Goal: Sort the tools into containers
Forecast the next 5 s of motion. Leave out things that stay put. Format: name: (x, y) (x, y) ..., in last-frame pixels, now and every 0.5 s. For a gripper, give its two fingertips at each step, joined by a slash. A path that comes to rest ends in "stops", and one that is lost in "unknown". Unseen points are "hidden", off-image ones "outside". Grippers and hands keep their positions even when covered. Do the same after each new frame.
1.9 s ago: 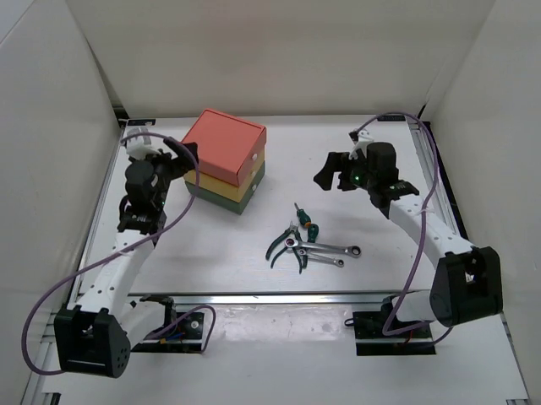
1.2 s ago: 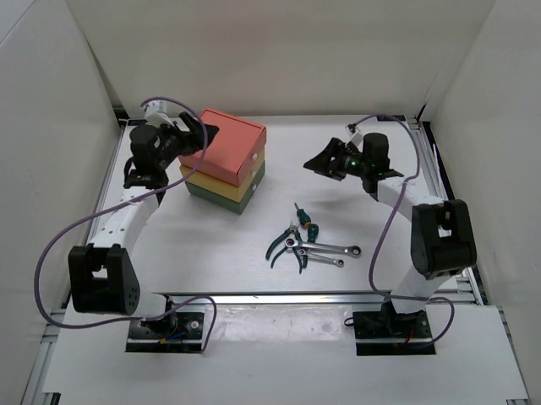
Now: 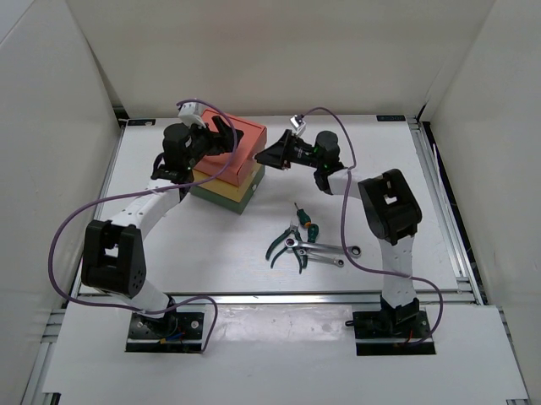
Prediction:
red drawer: (229, 149) (228, 148) (228, 148) (240, 152) (252, 155) stops
small silver wrench: (321, 257) (321, 257) (321, 257) (321, 257) (321, 257) (321, 257) (321, 257) (321, 257) (321, 258) (323, 268) (317, 275)
robot's left gripper: (221, 133)/(242, 131) (222, 133)/(243, 132) (223, 133)/(245, 132) (222, 133)/(243, 133) (220, 134)/(242, 133) (218, 136)/(240, 135) (212, 146)/(234, 144) (211, 149)/(233, 147) stops
robot's right gripper: (255, 156)/(257, 159) (251, 156)/(253, 158) (250, 155)/(251, 156) (267, 160)/(268, 161) (284, 165)/(284, 165) (307, 169)/(315, 172) (321, 234)/(332, 233) (312, 256)/(326, 250) (311, 259)/(323, 254) (315, 258)/(315, 258) (311, 224)/(311, 224)

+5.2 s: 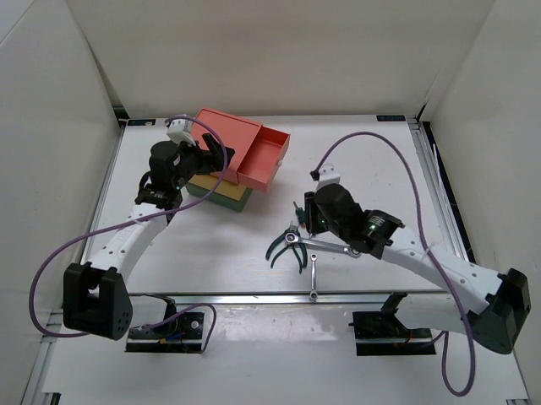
robot's right gripper: (303, 218)/(310, 216) (307, 266)/(320, 265) (291, 271)/(303, 270) (295, 290)/(306, 289) (302, 303)/(308, 303) (321, 301)/(327, 301) (333, 275)/(339, 275) (336, 256)/(342, 255) (314, 207)/(321, 206) (276, 149)/(282, 147) (262, 140)/(267, 138)

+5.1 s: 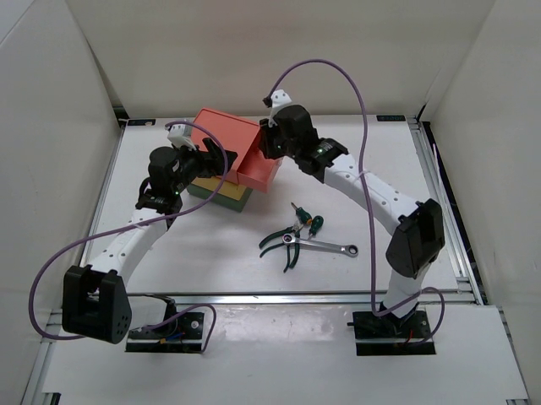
green stubby screwdriver: (314, 228) (314, 228) (314, 228) (314, 228) (314, 228) (314, 228) (314, 228) (314, 228) (314, 228) (319, 223) (325, 218)
robot's right gripper: (259, 145)/(264, 144) (247, 157)/(263, 151) (295, 163)/(323, 157) (307, 244)/(332, 235) (306, 249)/(327, 238) (313, 245)/(320, 241) (315, 239)/(315, 239) (310, 238)/(317, 230) (313, 244)/(320, 234) (316, 233)/(316, 233) (316, 231)/(316, 231)

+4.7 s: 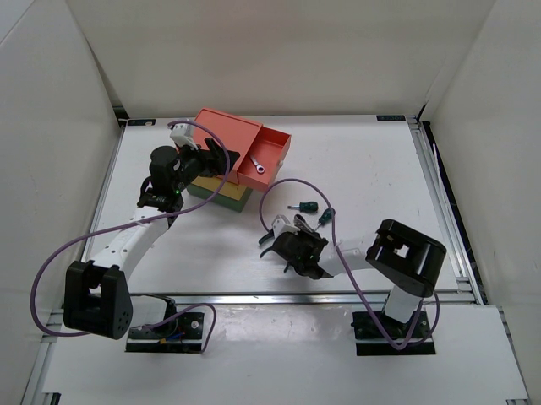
large silver wrench: (316, 240) hidden (308, 181) (294, 149) (276, 120) (270, 113) (267, 119) (260, 134) (273, 149) (281, 154) (281, 154)
robot's right gripper: (316, 234)/(316, 234) (318, 223)/(318, 223) (318, 196)/(318, 196) (289, 136)/(289, 136) (270, 114)/(270, 114) (272, 102)/(272, 102) (265, 110)/(265, 110) (260, 126)/(260, 126) (251, 133)/(255, 132) (255, 112)/(263, 110) (294, 117)/(307, 118)

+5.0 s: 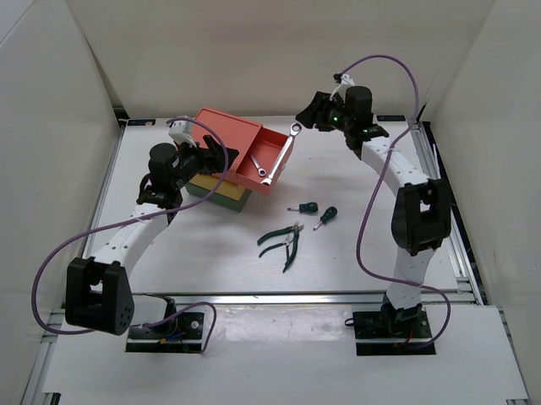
small silver wrench: (254, 159) (254, 159) (254, 159) (254, 159) (254, 160) (254, 160) (264, 153) (269, 148) stops
large silver wrench: (281, 154) (281, 154) (281, 154) (280, 154) (279, 155) (261, 148) (248, 151) (248, 157) (254, 159) (262, 167) (265, 172)
robot's right gripper: (297, 117)/(309, 118) (298, 117)/(305, 119) (295, 121)/(301, 123) (292, 125)/(293, 125) (291, 123)/(292, 124) (262, 114)/(263, 113) (232, 150)/(232, 148) (236, 152)/(237, 150) (239, 159)/(249, 147) (258, 136)/(262, 133) (260, 157)/(273, 147)

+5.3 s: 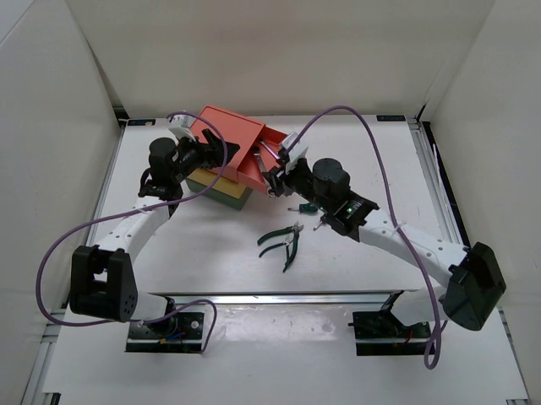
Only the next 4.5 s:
robot's left gripper: (220, 147)/(238, 145) (220, 146)/(238, 145) (220, 146)/(239, 145) (220, 146)/(239, 145) (220, 145)/(239, 145) (220, 145)/(239, 145) (220, 146)/(239, 145) (220, 145)/(239, 145) (204, 142)/(220, 137) (172, 115)/(177, 111)
robot's right gripper: (262, 172)/(274, 161) (267, 197)/(276, 187) (269, 202)/(278, 193) (271, 193)/(276, 188) (259, 174)/(266, 168) (258, 185)/(267, 177) (262, 185)/(270, 177) (254, 167)/(269, 156) (304, 156)/(317, 154) (299, 168)/(304, 167)

